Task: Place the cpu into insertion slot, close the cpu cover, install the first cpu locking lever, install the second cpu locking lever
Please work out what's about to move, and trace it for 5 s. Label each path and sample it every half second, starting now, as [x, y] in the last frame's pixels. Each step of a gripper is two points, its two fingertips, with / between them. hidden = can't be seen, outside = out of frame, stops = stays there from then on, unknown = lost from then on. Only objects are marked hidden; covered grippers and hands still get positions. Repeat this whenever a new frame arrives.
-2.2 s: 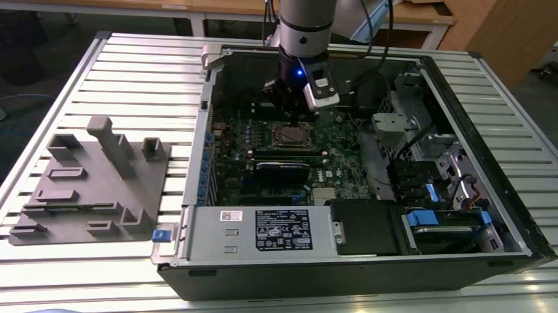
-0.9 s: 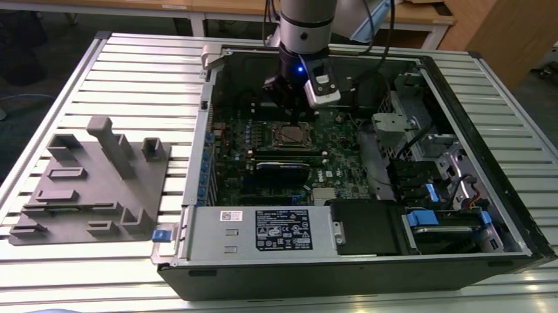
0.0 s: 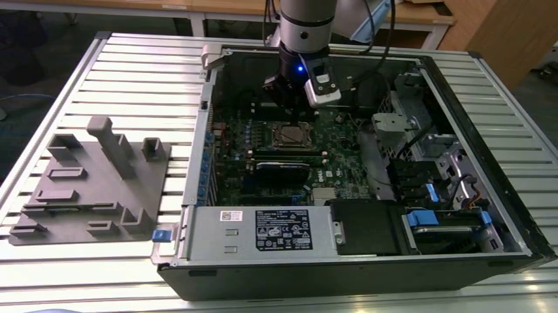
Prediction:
gripper: [295, 127]/[295, 127] [295, 129]/[295, 129] [296, 131]/[295, 131] [296, 134]/[295, 134] [296, 136]/[295, 136] [296, 138]/[296, 138] [296, 140]/[296, 140] [296, 141]/[296, 141] [295, 141]/[295, 141] [293, 142]/[292, 142] [290, 142]/[290, 142]

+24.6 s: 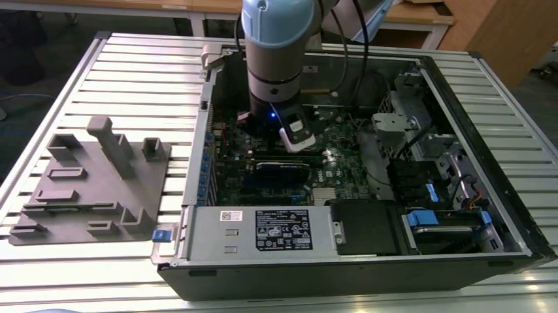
gripper: [272, 149]/[272, 149] [273, 146]/[273, 146] [273, 142]/[273, 142] [273, 141]/[273, 141] [273, 142]/[273, 142] [274, 144]/[273, 144] [278, 144]/[277, 144] [281, 144]/[280, 144] [281, 140]/[281, 140] [283, 139]/[283, 139] [289, 139]/[289, 139]

